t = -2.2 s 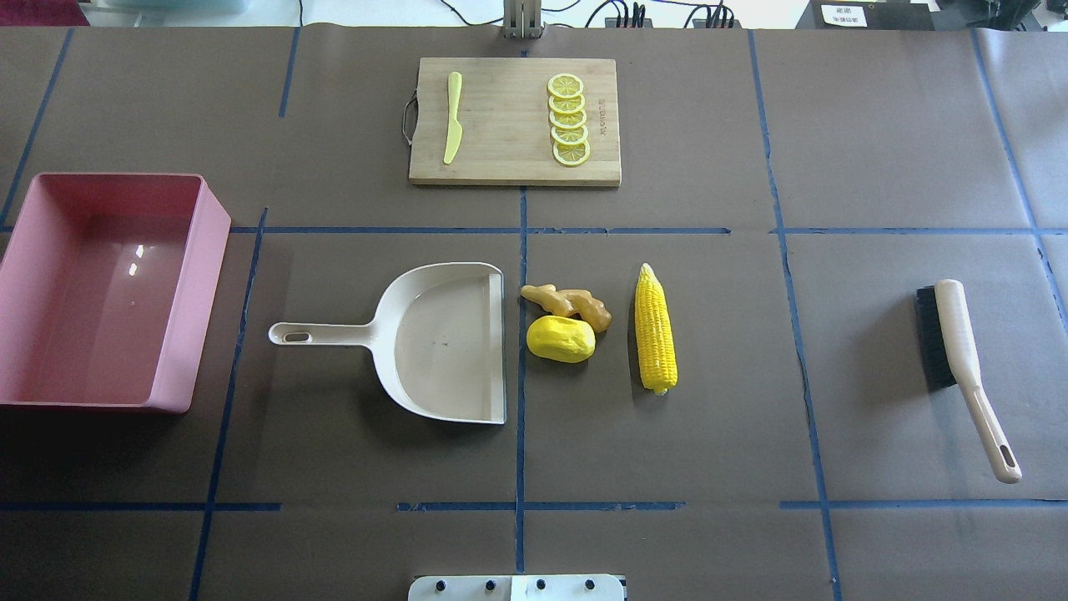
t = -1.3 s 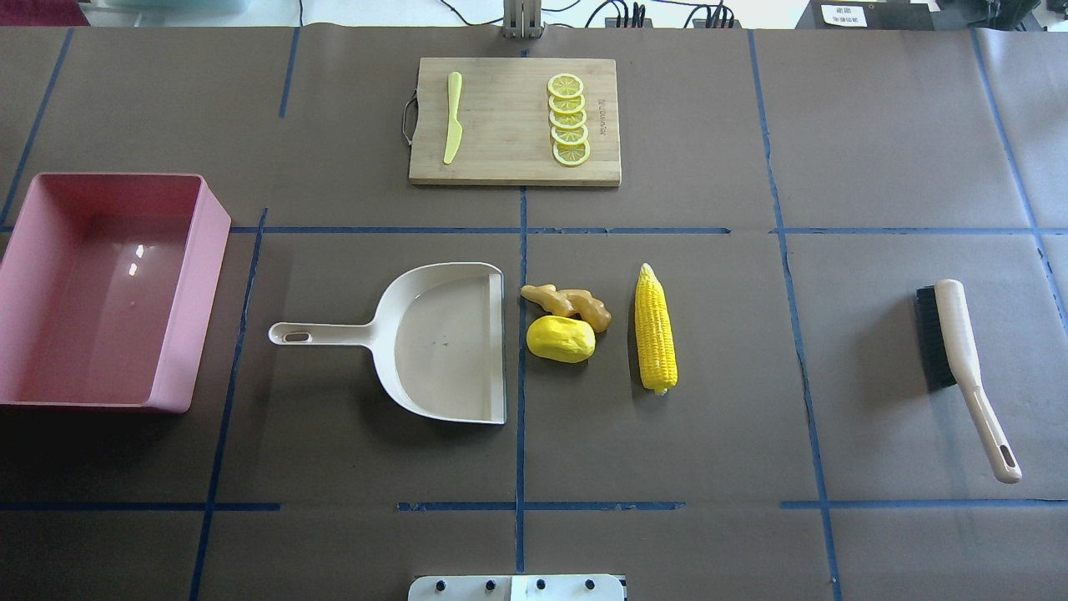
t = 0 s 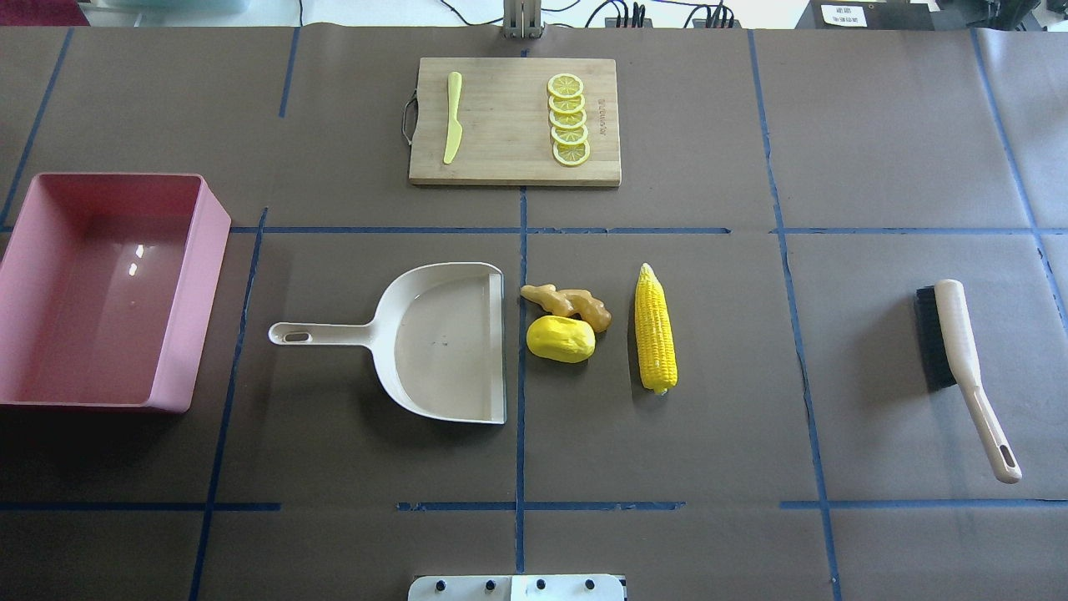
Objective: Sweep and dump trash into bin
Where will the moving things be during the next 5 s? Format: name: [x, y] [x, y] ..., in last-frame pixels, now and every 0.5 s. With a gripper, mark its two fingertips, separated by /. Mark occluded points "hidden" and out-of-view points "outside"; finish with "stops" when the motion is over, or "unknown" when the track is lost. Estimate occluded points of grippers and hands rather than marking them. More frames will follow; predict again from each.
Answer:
beige hand brush with black bristles: [963, 367] [963, 367] [963, 367] [963, 367] [963, 367] [963, 367] [963, 367] [962, 365] [958, 358] [951, 351] [938, 342]
robot's left gripper: outside outside outside/[43, 181] [30, 163]/[72, 199] [40, 167]/[81, 204] [41, 168]/[82, 205] [41, 168]/[81, 205] [41, 167]/[81, 205] [41, 166]/[81, 204] [69, 158]/[103, 201] [174, 194]/[193, 248]
robot's right gripper: outside outside outside [1033, 316]/outside [966, 367]/[1032, 374] [938, 397]/[1003, 403] [942, 404]/[1002, 410] [949, 408]/[986, 413] [952, 414]/[970, 416] [949, 397]/[967, 399] [940, 391]/[958, 393]

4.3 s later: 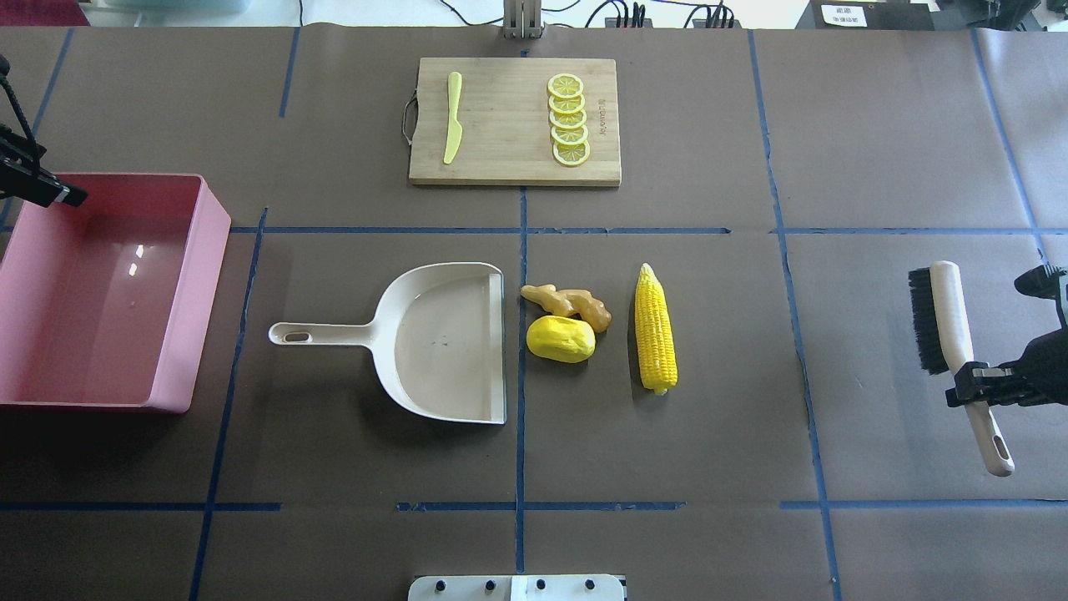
beige dustpan: [414, 341] [414, 341] [414, 341] [414, 341] [414, 341] [414, 341] [414, 341] [414, 337] [413, 329] [408, 315] [419, 315]
beige hand brush with black bristles: [956, 354] [942, 345] [929, 336] [914, 327] [896, 319] [878, 311] [869, 313] [858, 317] [838, 323] [789, 347] [767, 365]
robot's left gripper: [50, 159]/[88, 199] [134, 177]/[159, 228] [259, 241]/[266, 300] [332, 271]/[330, 331] [339, 288]/[330, 346] [346, 307]/[337, 365] [349, 324]/[345, 364] [346, 325]/[345, 345] [347, 320]/[346, 340] [342, 310]/[341, 330] [354, 309]/[353, 329]
robot's right gripper: [948, 402]/[966, 404] [947, 395]/[964, 397] [919, 378]/[937, 380] [892, 370]/[911, 373] [867, 357]/[887, 360] [863, 356]/[883, 359] [859, 360]/[879, 363] [847, 366]/[867, 369] [815, 373]/[835, 375] [786, 392]/[806, 393] [765, 409]/[784, 410]

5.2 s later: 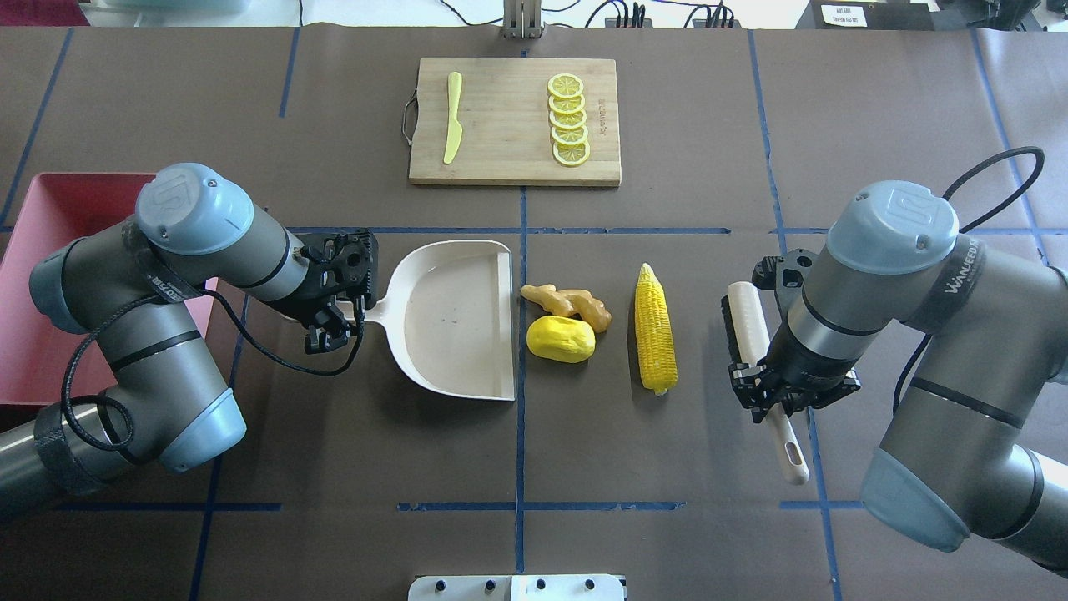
beige dustpan: [422, 317] [425, 326] [427, 332] [427, 332] [427, 332] [427, 332] [427, 332] [427, 333] [427, 335] [428, 340] [430, 344]
beige hand brush with black bristles: [759, 371] [733, 370] [703, 367] [662, 363] [616, 361] [551, 365] [503, 355] [474, 344] [469, 329] [482, 302] [510, 272]
tan ginger root: [567, 305] [567, 305] [567, 305] [561, 303] [529, 293] [477, 302] [442, 304] [420, 297] [422, 297] [427, 303] [429, 310]
yellow toy potato: [561, 339] [561, 339] [561, 339] [557, 339] [534, 341] [476, 357] [446, 373] [432, 376] stops
yellow corn cob: [654, 331] [654, 331] [648, 331] [624, 331] [582, 331] [525, 340] hidden hidden hidden [475, 348] [477, 355]
robot's left gripper: [357, 311]/[356, 332] [360, 325]/[359, 345] [360, 326]/[359, 347] [360, 325]/[359, 346] [359, 326]/[358, 347] [358, 327]/[357, 347] [358, 328]/[357, 348] stops
robot's right gripper: [757, 414]/[777, 414] [727, 416]/[746, 415] [700, 414]/[719, 413] [664, 408]/[683, 407] [618, 403]/[637, 402] [553, 409]/[572, 409] [501, 401]/[520, 400] [467, 395]/[486, 395] [463, 379]/[483, 379] [470, 342]/[490, 344] [500, 317]/[521, 319]

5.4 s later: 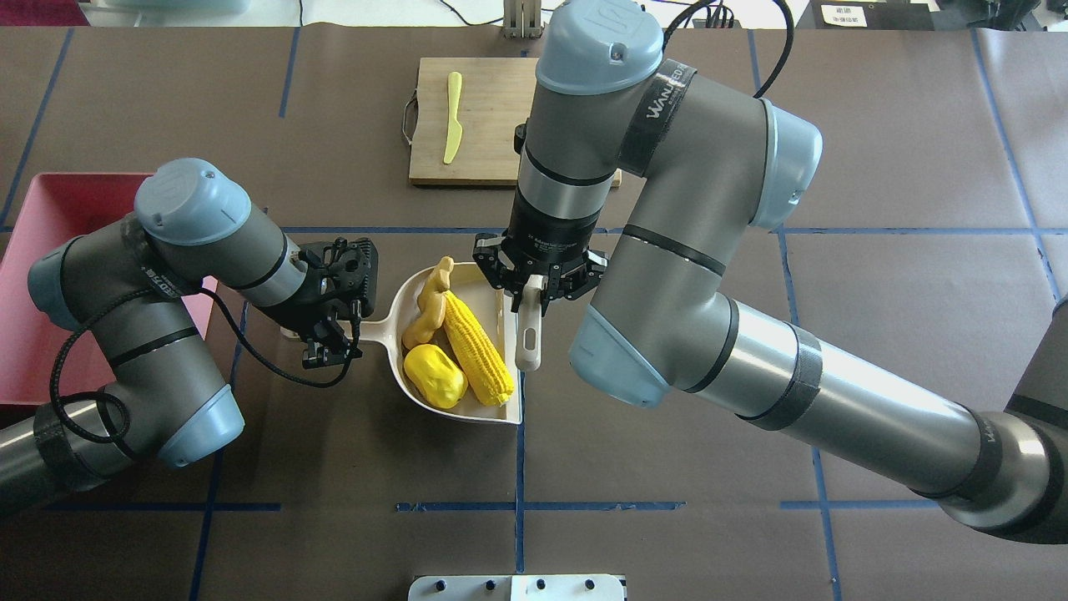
beige dustpan: [429, 339] [426, 315] [388, 279] [333, 251] [257, 265] [154, 259] [95, 249] [34, 219] [0, 200] [0, 198] [0, 210]
beige hand brush with black bristles: [531, 260] [595, 250] [645, 249] [672, 247] [695, 244] [760, 244] [783, 244] [806, 246] [878, 258] [956, 280] [976, 295]
tan ginger root: [429, 302] [425, 280] [385, 245] [328, 217] [257, 227] [175, 223] [128, 214] [87, 192] hidden hidden hidden
yellow toy potato: [434, 376] [434, 355] [401, 322] [352, 297] [272, 319] [176, 312] [120, 299] [68, 275] hidden hidden hidden
yellow corn cob: [477, 351] [475, 325] [444, 287] [397, 256] [327, 271] [245, 261] [196, 248] [105, 219] [0, 200] hidden hidden
robot's left gripper: [360, 334]/[358, 354] [361, 320]/[359, 340] [323, 279]/[323, 300] [254, 276]/[257, 298] [144, 277]/[145, 304] [65, 279]/[63, 307] outside outside outside outside outside
robot's right gripper: [526, 302]/[547, 305] [570, 297]/[591, 300] [646, 296]/[667, 300] [662, 294]/[683, 297] [684, 291]/[705, 294] [762, 294]/[784, 295] [776, 296]/[798, 296] [793, 295]/[815, 295] [875, 309]/[897, 307] [959, 333]/[981, 330] [981, 348]/[1004, 345]

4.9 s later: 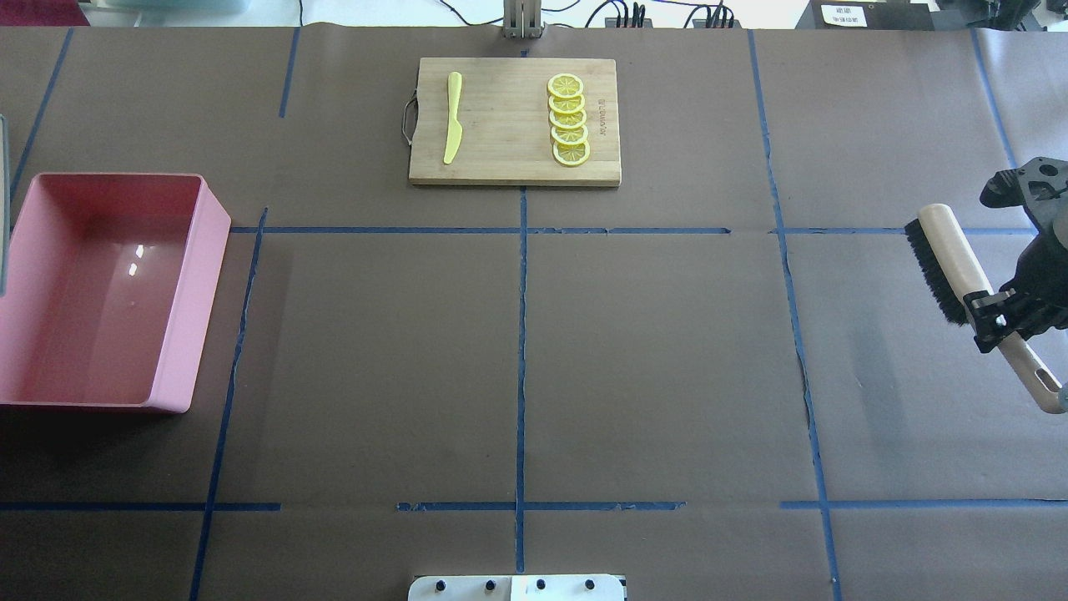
beige dustpan: [0, 204] [0, 231] [0, 237] [0, 241] [0, 244] [0, 249] [0, 248] [0, 245] [5, 232] [25, 201] [90, 210]
beige hand brush with black bristles: [975, 294] [980, 300] [976, 304] [970, 308] [965, 313] [965, 319] [959, 336] [951, 357] stops
yellow corn cob: hidden [0, 230] [56, 242] [119, 255] [177, 267] stops
robot's left gripper: outside outside outside outside outside outside outside outside outside outside [48, 212]/[44, 237]
robot's right gripper: [980, 347]/[1002, 345] [985, 351]/[1007, 349] [990, 360]/[1013, 358] [981, 368]/[1003, 366] [963, 364]/[983, 364] [962, 369]/[981, 369] [955, 390]/[974, 390] [948, 403]/[967, 403] [946, 407]/[966, 407] [929, 404]/[989, 404] [930, 382]/[998, 384]

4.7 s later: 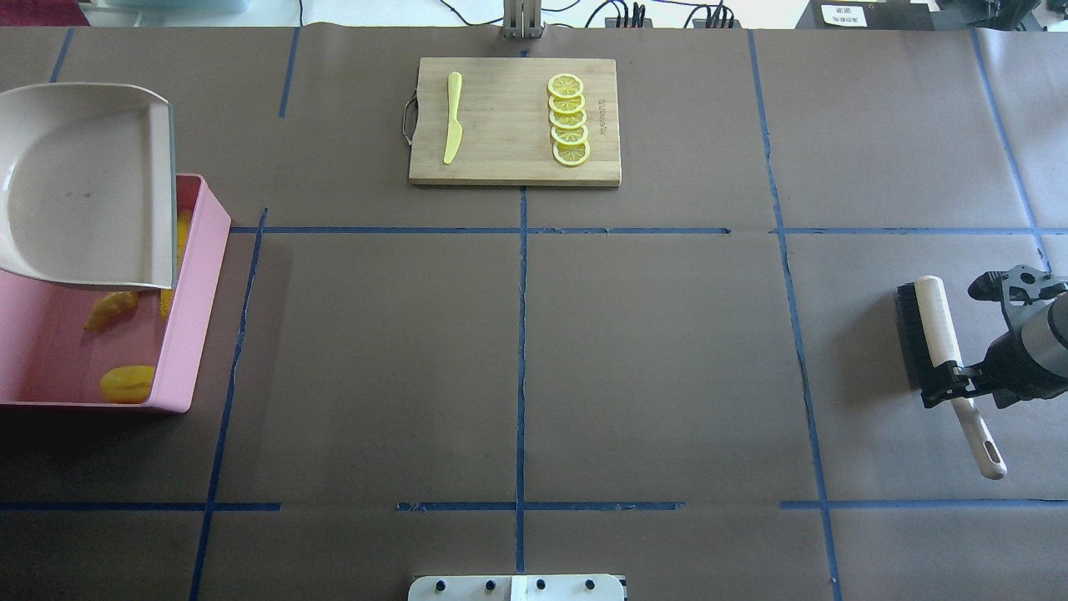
beige dustpan: [35, 185] [143, 234] [252, 284] [322, 313] [352, 320] [383, 328] [400, 332] stops
robot's left gripper: outside [107, 234]/[103, 259] [202, 286]/[197, 310] [269, 302]/[264, 324] [313, 310]/[309, 331] [330, 312]/[326, 333] [334, 301]/[326, 344] [333, 289]/[323, 350] [271, 244]/[272, 308] [114, 184]/[156, 230] outside/[0, 189]
robot's right gripper: [924, 398]/[992, 399] [943, 363]/[1012, 367] [950, 340]/[1019, 347] [947, 335]/[1017, 341] [943, 330]/[1012, 337] [942, 329]/[1011, 337] [941, 329]/[1011, 337] [941, 329]/[1011, 337] [942, 327]/[1012, 335] [939, 300]/[1008, 310] [916, 249]/[982, 258]

